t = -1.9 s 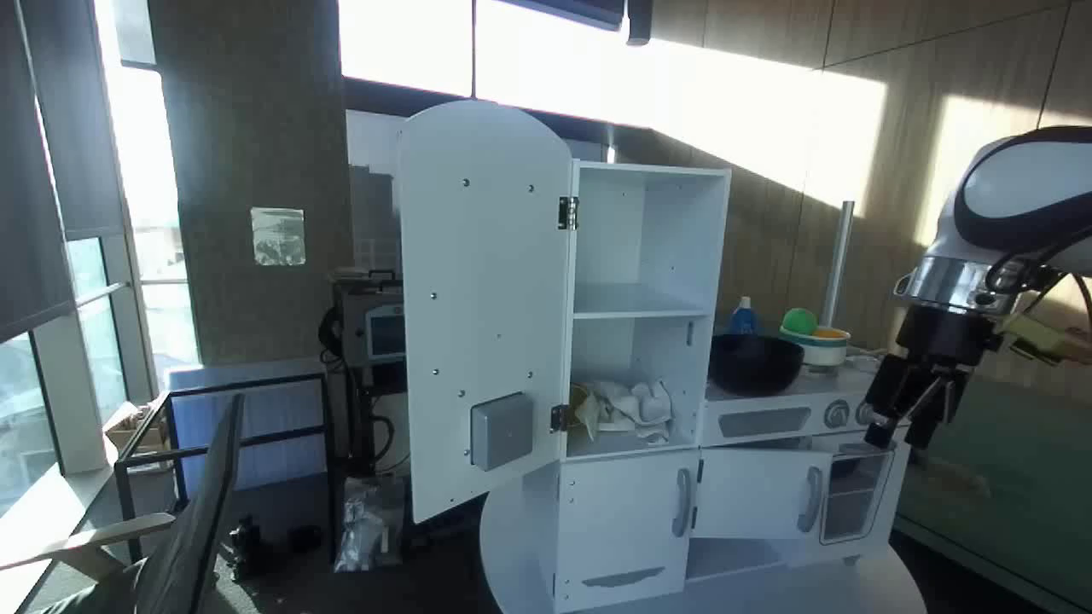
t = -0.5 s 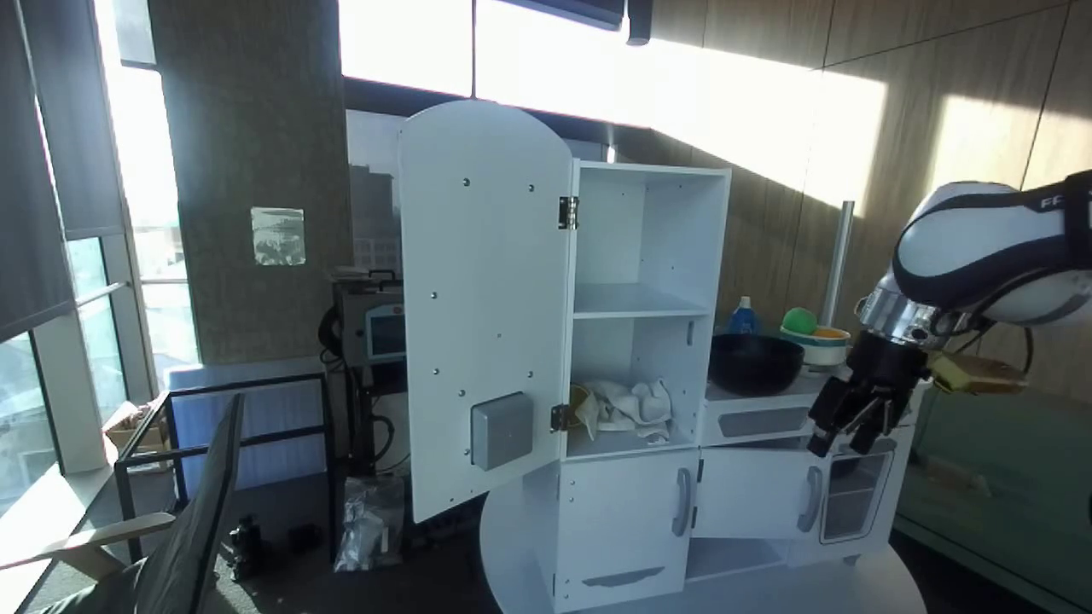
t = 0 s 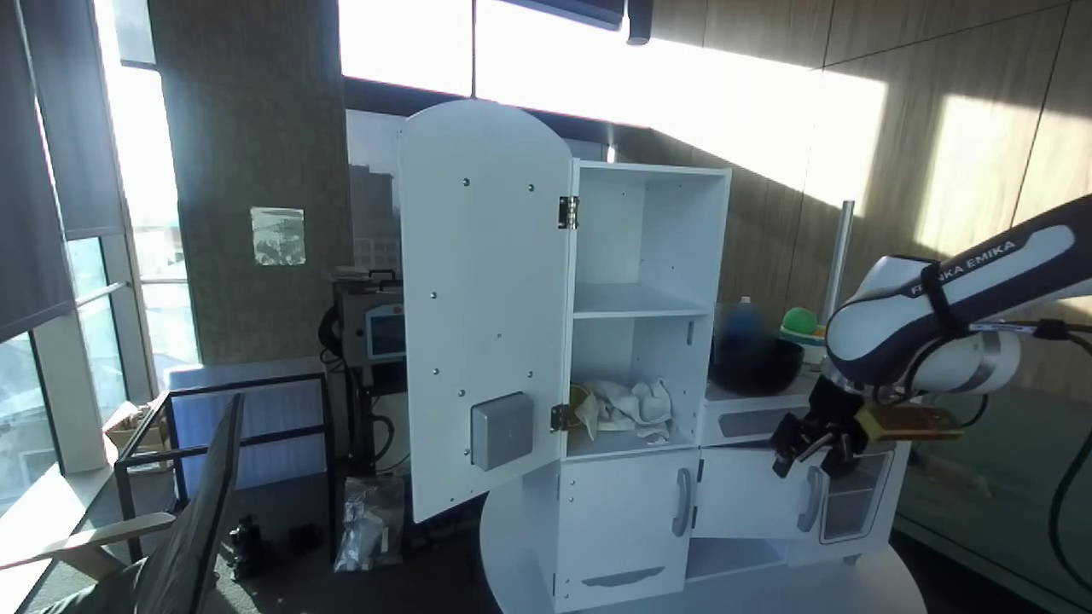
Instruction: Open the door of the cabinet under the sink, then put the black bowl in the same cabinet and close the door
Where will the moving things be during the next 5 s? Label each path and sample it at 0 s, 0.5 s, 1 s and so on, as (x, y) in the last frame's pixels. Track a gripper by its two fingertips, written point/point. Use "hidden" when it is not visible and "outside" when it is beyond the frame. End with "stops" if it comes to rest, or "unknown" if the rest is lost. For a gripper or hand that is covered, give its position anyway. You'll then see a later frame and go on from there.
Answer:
gripper: (825, 472)/(781, 475) (843, 477)/(797, 479) (850, 494)/(802, 495) (837, 499)/(790, 500) (815, 494)/(790, 495) (817, 500)/(809, 500) (825, 507)/(793, 510) (832, 522)/(786, 525) (849, 509)/(806, 526) (886, 436)/(844, 464) (866, 391)/(828, 421)

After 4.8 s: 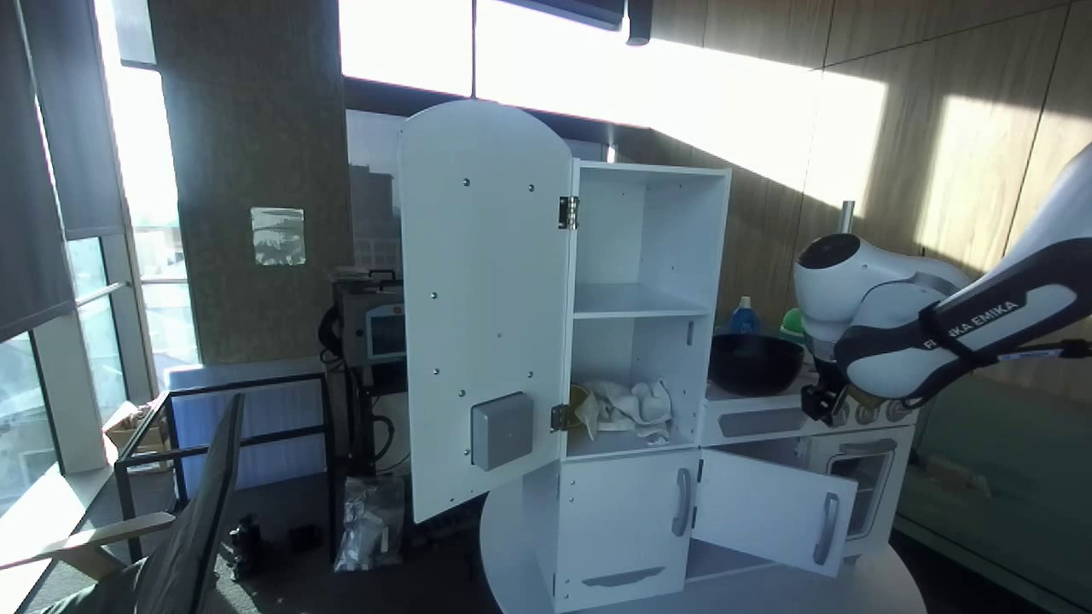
small white cabinet door with gray handle: (771, 510) (771, 510) (774, 522) (755, 532) (733, 541) (717, 542) (701, 542) (685, 542) stops
gripper: (868, 391)/(828, 421) (873, 424)/(834, 454) (851, 470)/(810, 494) (844, 473)/(802, 498) (821, 501)/(779, 525) (809, 496)/(767, 519) (821, 430)/(772, 441) (832, 361)/(777, 355) (835, 356)/(777, 346) (844, 376)/(784, 365) (850, 386)/(789, 376)

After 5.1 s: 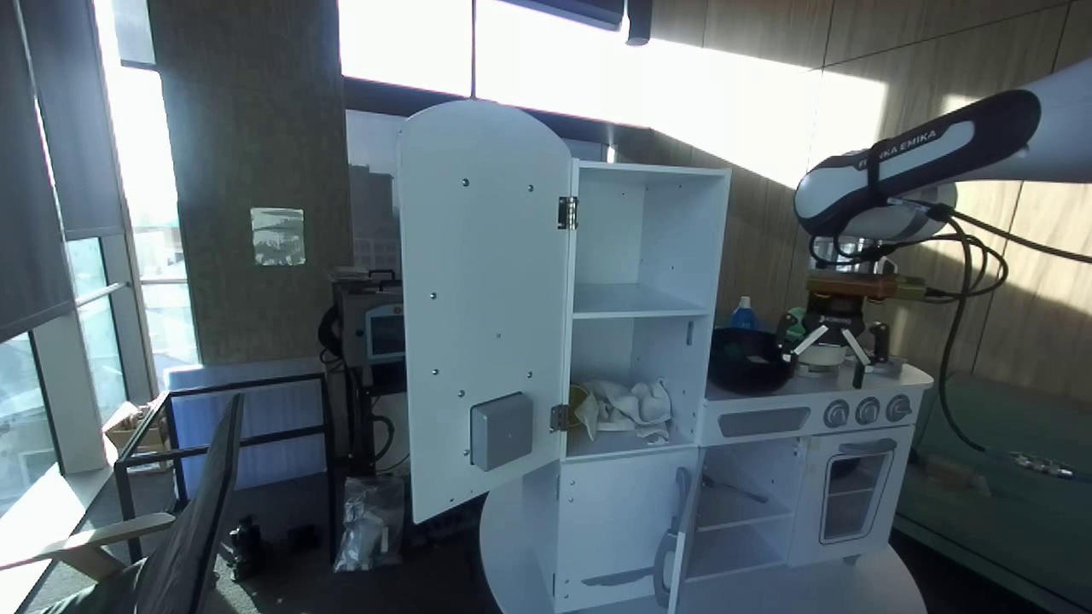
black bowl with colored blocks: (749, 360) (749, 360) (749, 360) (749, 360) (747, 356) (751, 360) (770, 368) (792, 376) (808, 397) (810, 451) (810, 499)
gripper: (857, 387)/(795, 378) (853, 366)/(791, 358) (819, 360)/(763, 348) (795, 380)/(749, 368) (787, 379)/(771, 374) (798, 375)/(791, 373) (813, 375)/(807, 374) (839, 378)/(833, 377) (884, 395)/(877, 394) (900, 450)/(892, 449) (880, 507)/(872, 506)

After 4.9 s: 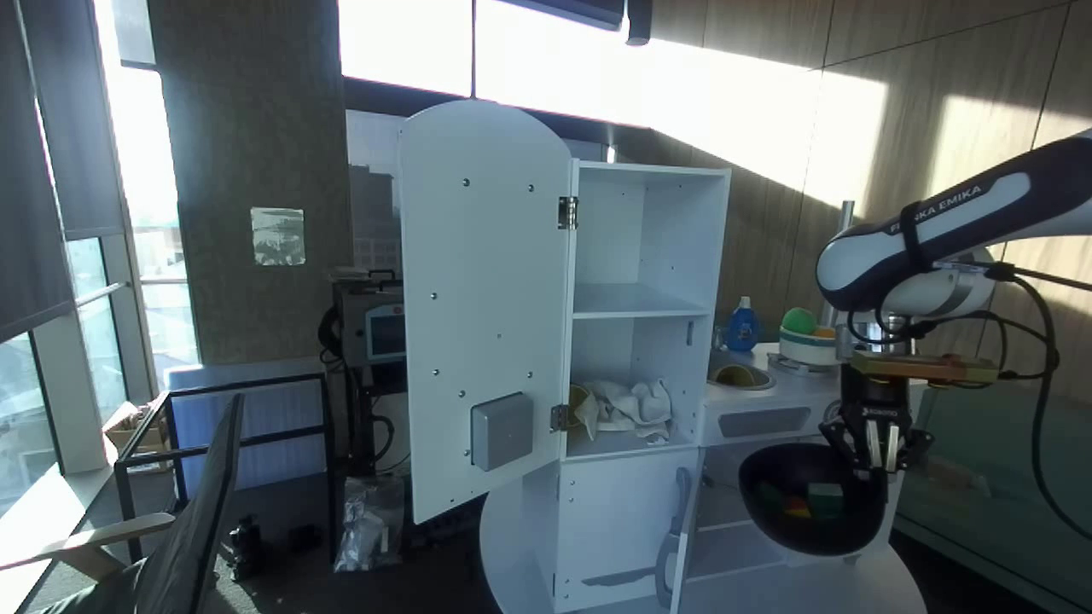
black bowl with colored blocks: (812, 498) (798, 503) (784, 509) (773, 513) (767, 514) (761, 509) (753, 500) (746, 492) stops
gripper: (883, 501)/(876, 500) (866, 539)/(859, 538) (842, 539)/(836, 538) (828, 533)/(822, 531) (820, 535)/(814, 533) (814, 529)/(809, 527) (804, 524)/(799, 522) (786, 517)/(782, 514) (781, 513)/(768, 504) (795, 520)/(755, 496) (803, 526)/(754, 498)

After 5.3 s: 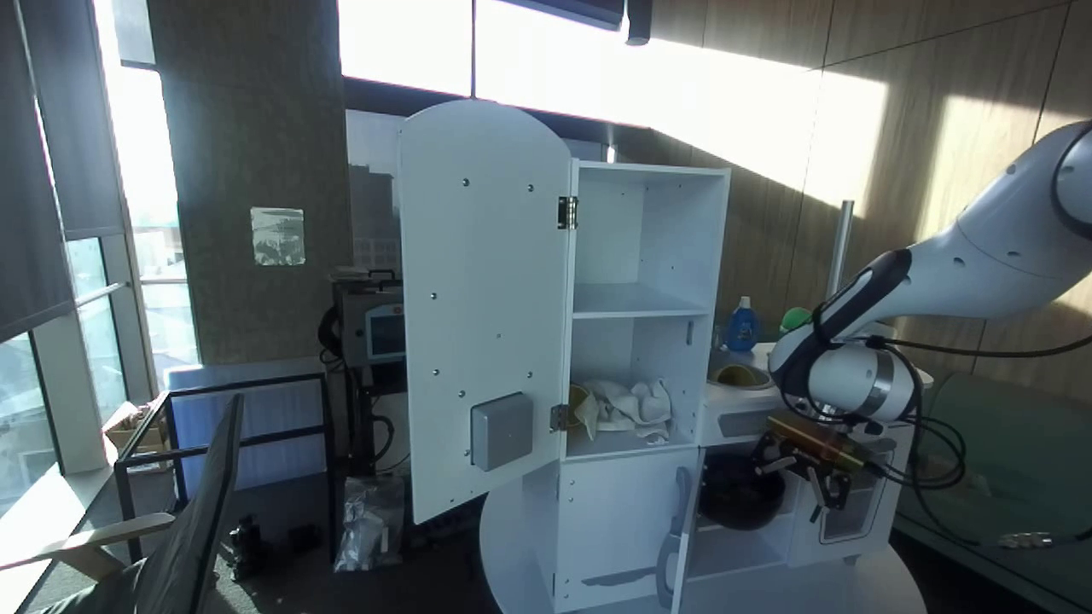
small white cabinet door with gray handle: (686, 542) (686, 542) (686, 542) (686, 542) (686, 542) (687, 542) (702, 543) (729, 540) (755, 531) (774, 523) (774, 516)
gripper: (812, 521)/(761, 491) (835, 494)/(779, 464) (825, 479)/(763, 453) (764, 494)/(703, 473) (691, 501)/(636, 487) (662, 531)/(609, 521) (674, 528)/(624, 522) (720, 509)/(671, 508) (761, 521)/(710, 521) (779, 515)/(727, 516) (801, 501)/(747, 502)

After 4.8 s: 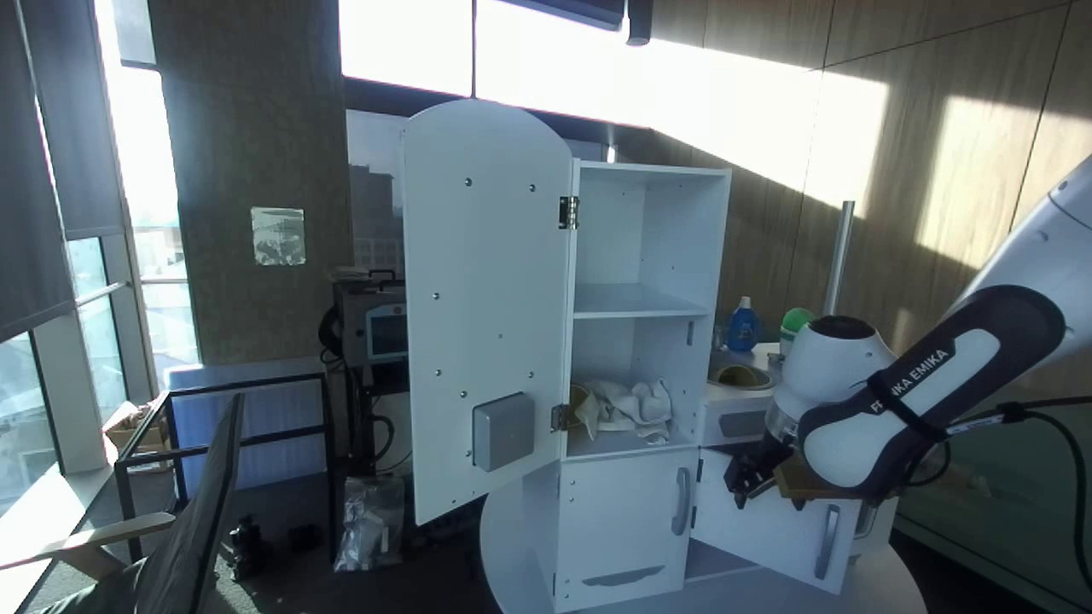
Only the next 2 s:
small white cabinet door with gray handle: (775, 518) (773, 512) (766, 504) (758, 495) (751, 486)
gripper: (792, 505)/(739, 505) (803, 496)/(749, 498) (805, 484)/(753, 486) (791, 474)/(741, 478) (799, 478)/(749, 482)

